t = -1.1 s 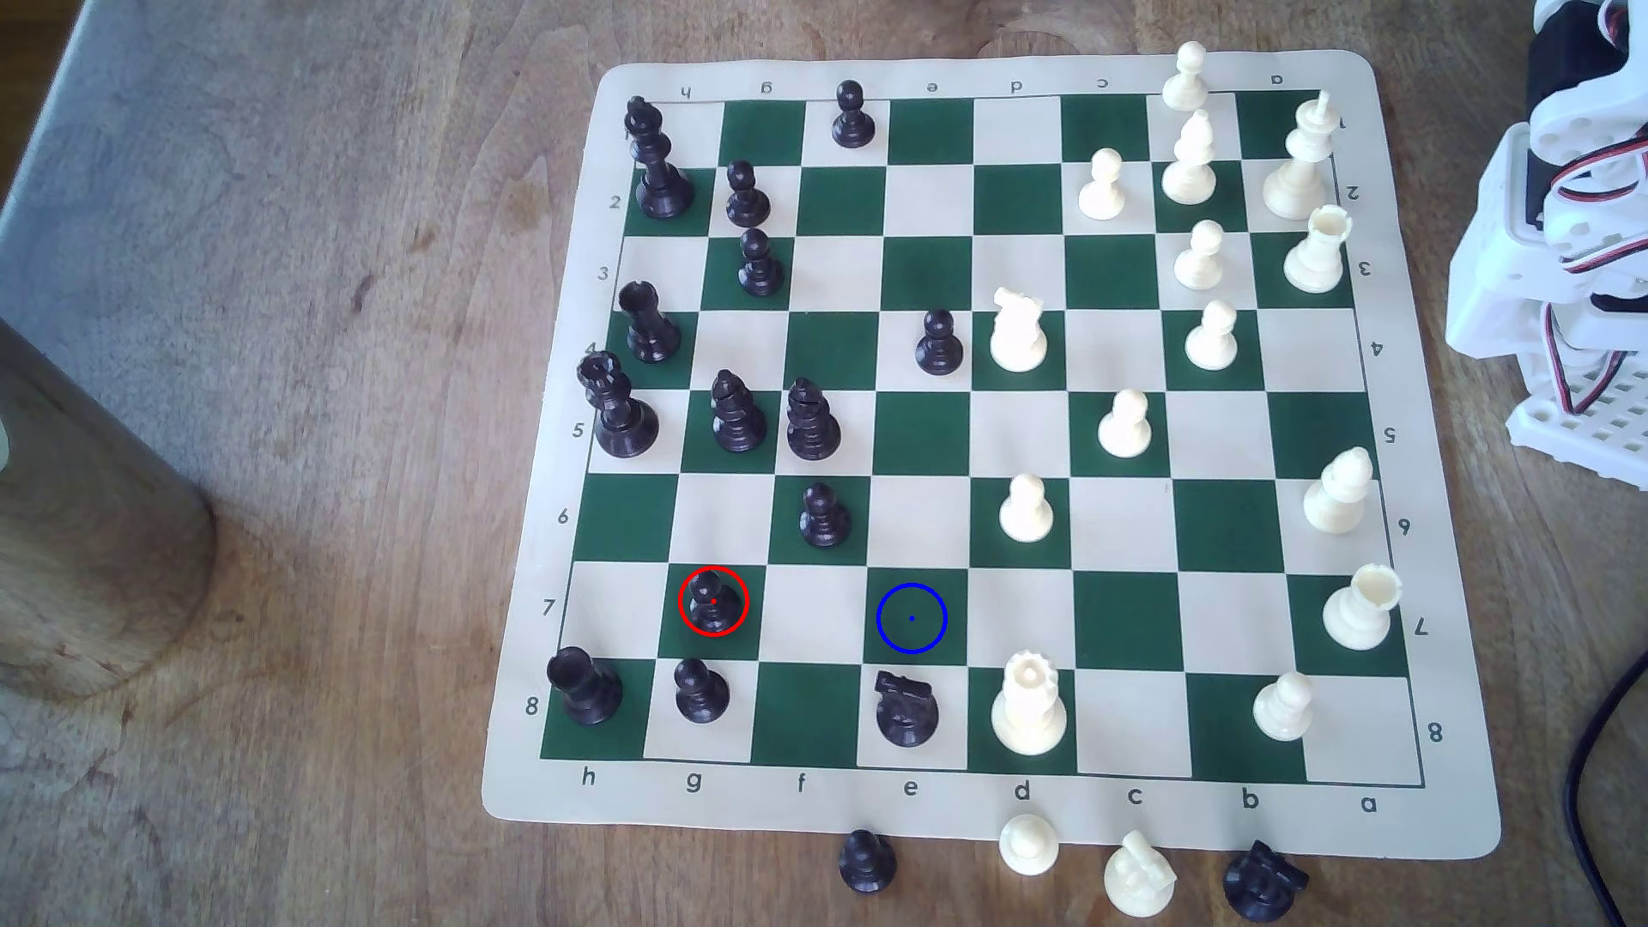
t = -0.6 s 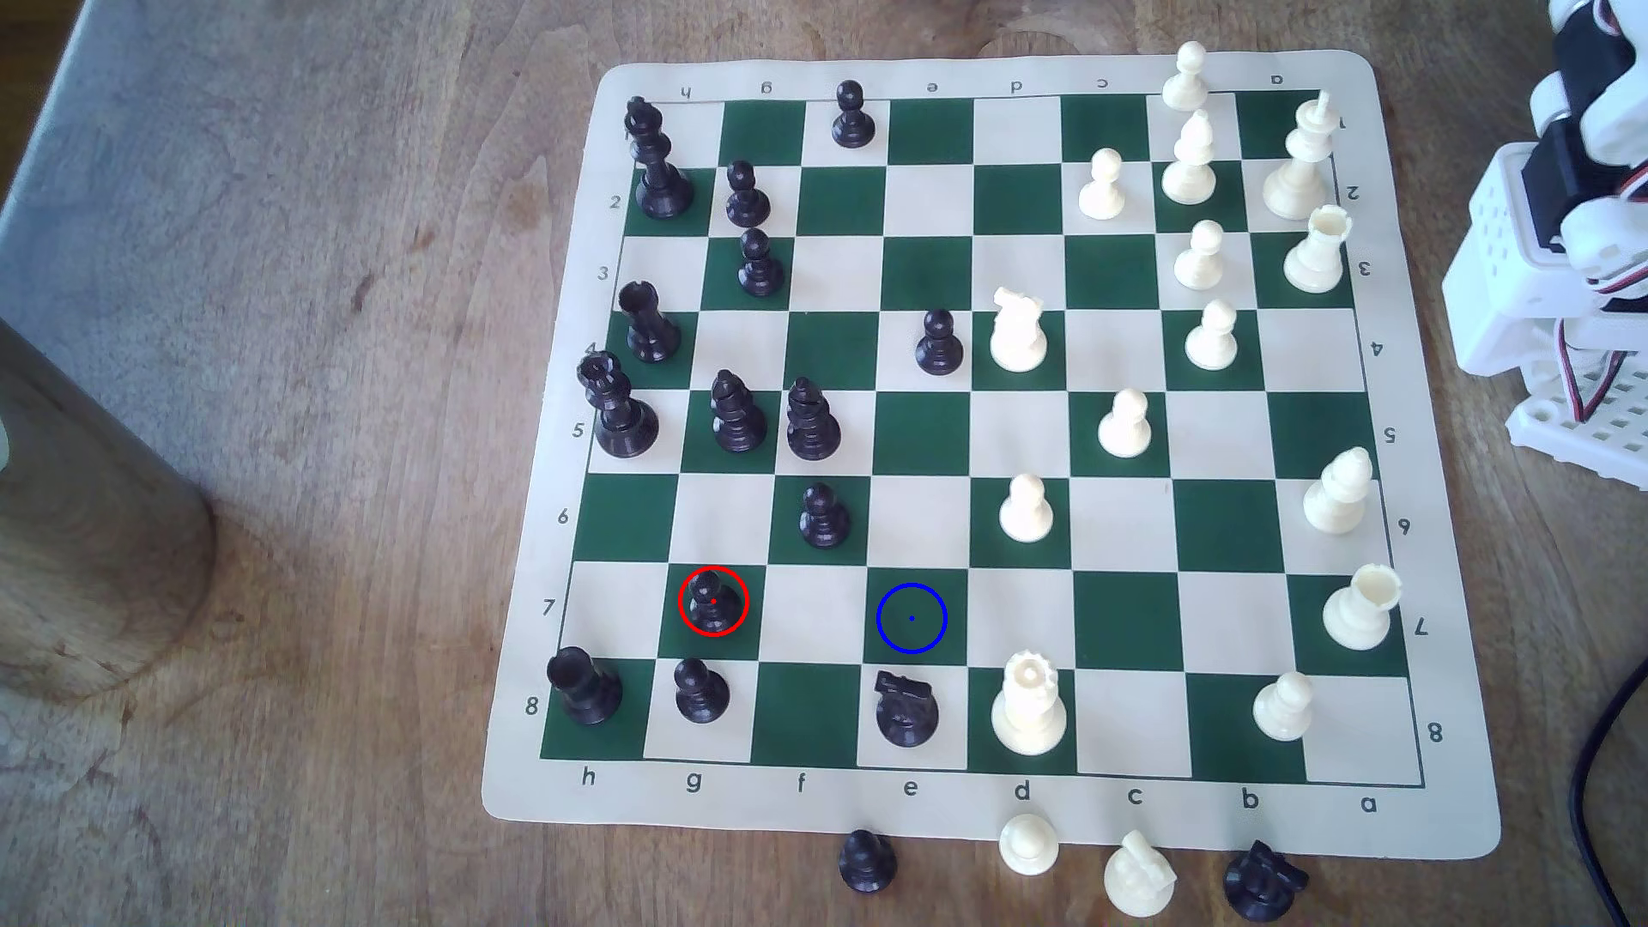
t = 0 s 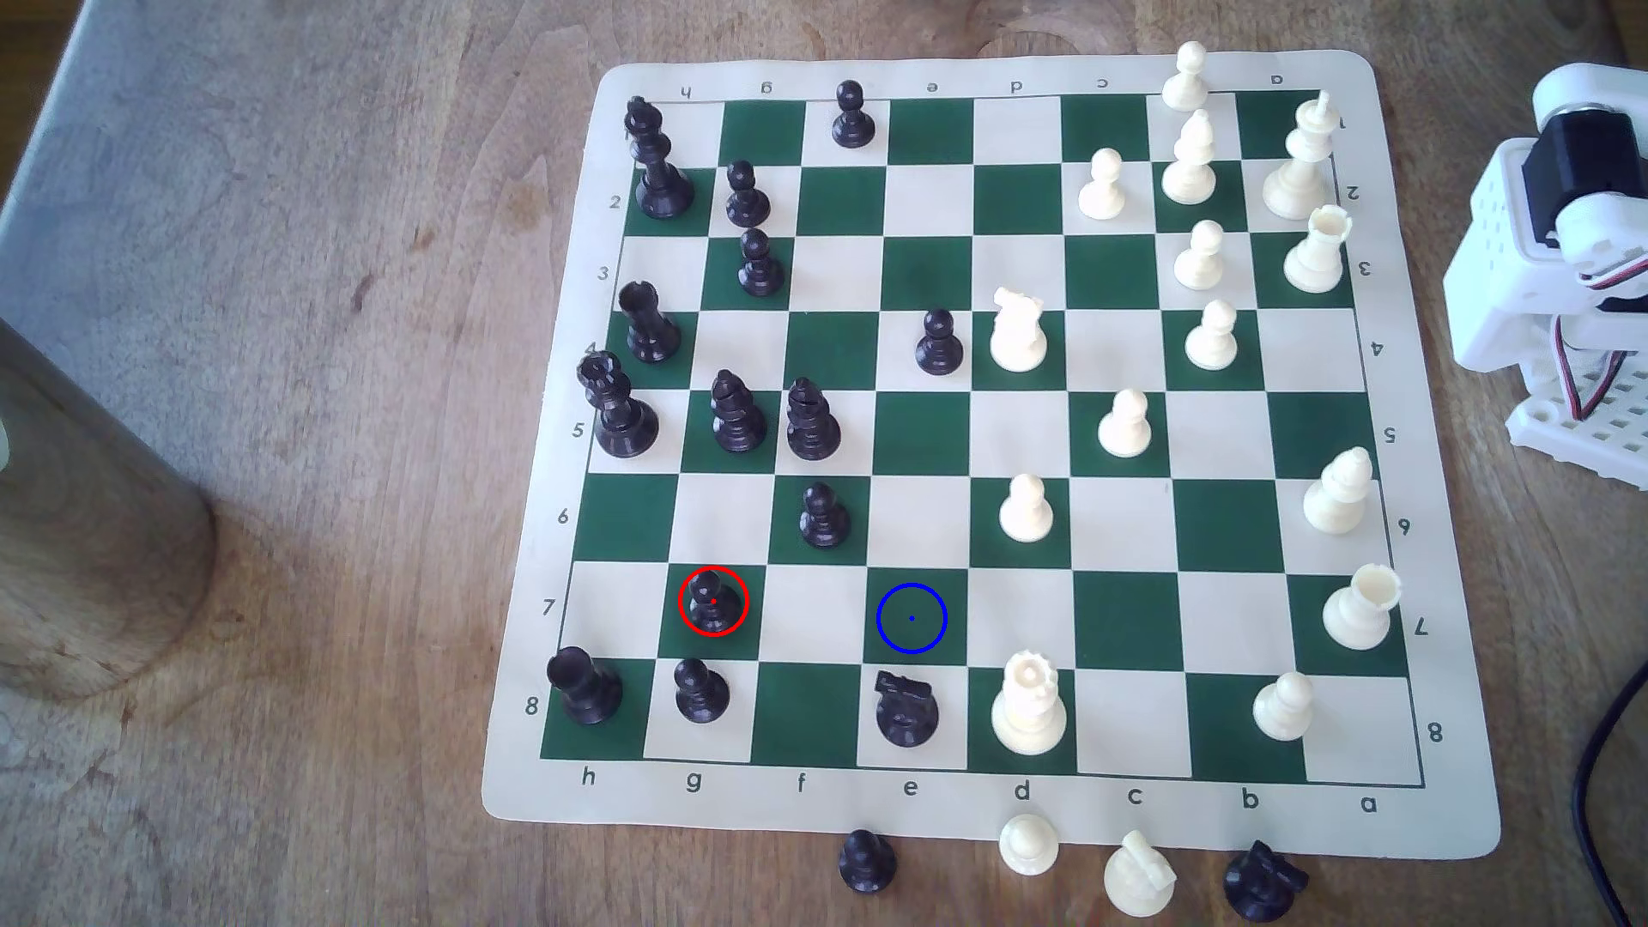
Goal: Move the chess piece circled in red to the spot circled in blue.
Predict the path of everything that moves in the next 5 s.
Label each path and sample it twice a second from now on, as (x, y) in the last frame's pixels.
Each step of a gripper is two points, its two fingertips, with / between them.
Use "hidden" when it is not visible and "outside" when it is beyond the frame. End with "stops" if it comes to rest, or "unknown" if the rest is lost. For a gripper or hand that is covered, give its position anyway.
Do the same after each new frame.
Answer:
gripper: outside (1147, 30)/(1186, 164) (1033, 142)/(1055, 241) (859, 236)/(859, 304) (756, 341)/(742, 405) (758, 452)/(744, 513) (689, 519)/(675, 566) (690, 550)/(677, 598) (697, 559)/(685, 599) (698, 569)/(687, 608) (701, 571)/(699, 579)

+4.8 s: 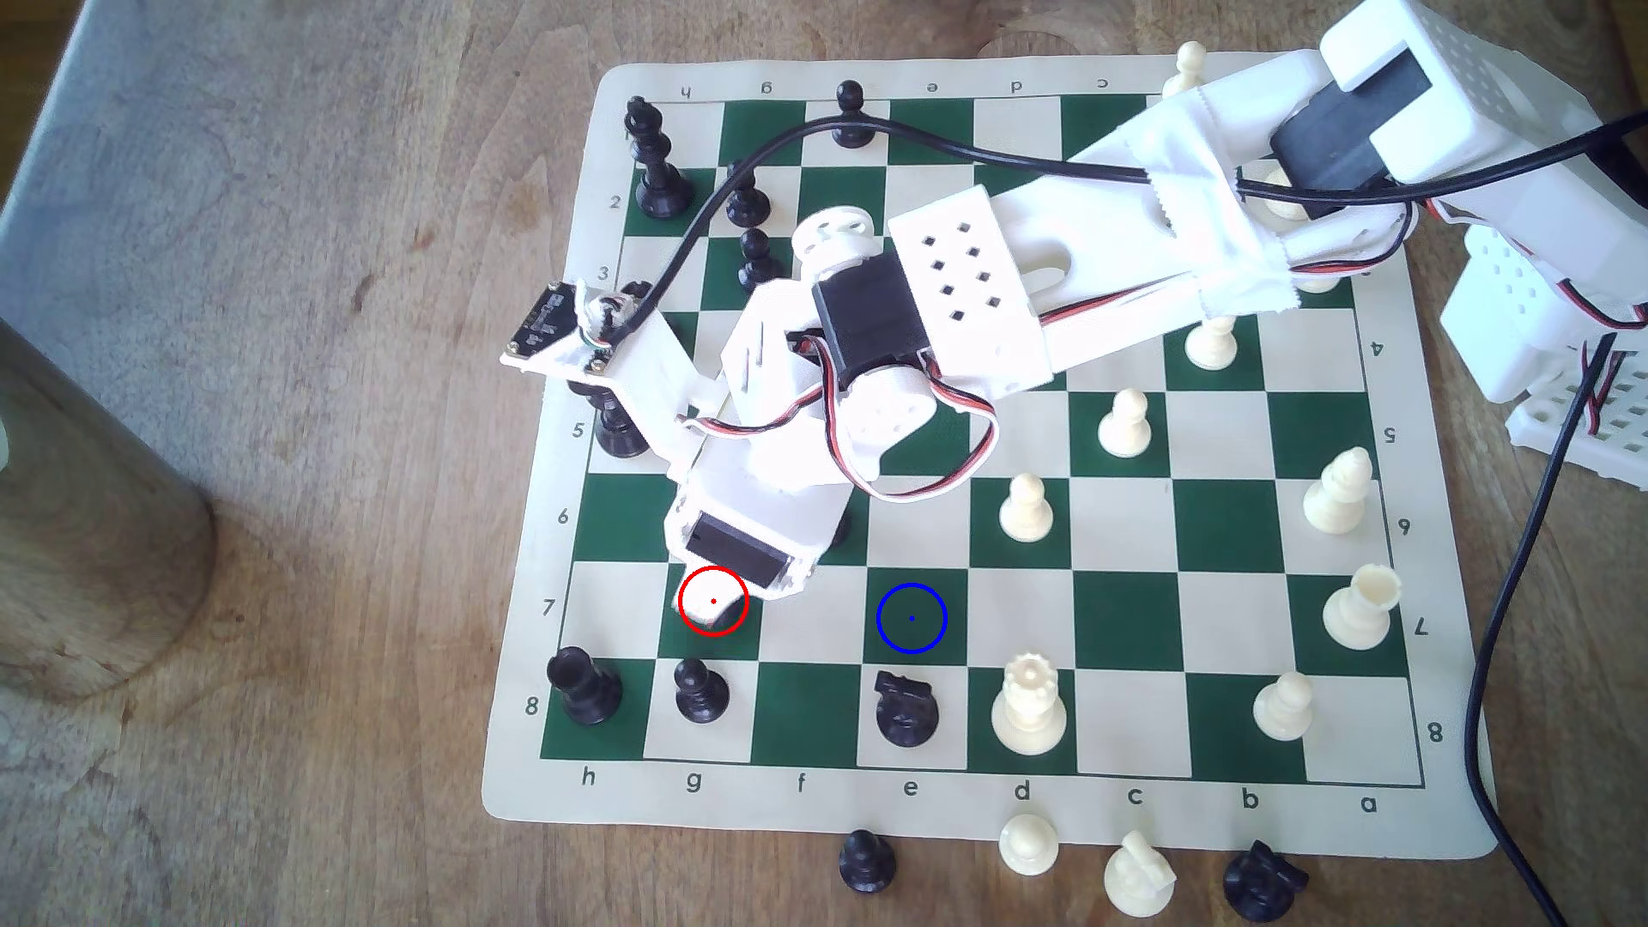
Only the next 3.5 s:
black pawn: (713, 603) (706, 587) (672, 494) (770, 511) (841, 545) (875, 578) (909, 610) (909, 610)
gripper: (701, 572)/(695, 592) (679, 569)/(677, 577) (634, 462)/(631, 470) (753, 488)/(751, 496) (805, 519)/(804, 527) (852, 569)/(851, 578) (877, 598)/(877, 606) (872, 601)/(870, 626)

